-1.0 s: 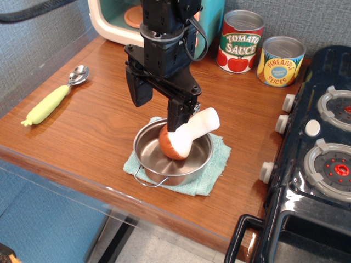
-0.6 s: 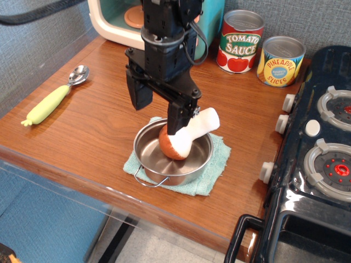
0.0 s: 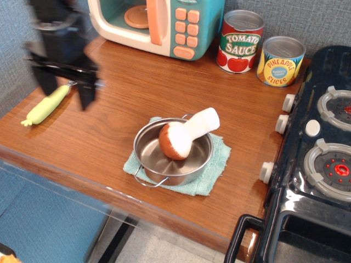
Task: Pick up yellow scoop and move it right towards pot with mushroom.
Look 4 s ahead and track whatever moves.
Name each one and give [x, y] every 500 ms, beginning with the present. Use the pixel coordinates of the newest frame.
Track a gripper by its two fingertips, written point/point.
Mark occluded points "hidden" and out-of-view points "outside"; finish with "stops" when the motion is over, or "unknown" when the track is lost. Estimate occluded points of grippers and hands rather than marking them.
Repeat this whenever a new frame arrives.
yellow-handled metal scoop: [56, 97] [56, 97] [56, 97] [56, 97] [69, 90] [105, 79] [162, 91] stops
black robot gripper: [49, 94]/[85, 108] [4, 93]/[34, 107] [18, 97]/[44, 108] [33, 101]/[53, 110] [55, 96]/[72, 104] [92, 85]/[109, 93] [149, 97]/[164, 105] [147, 94]/[169, 105] [153, 78]/[183, 93]

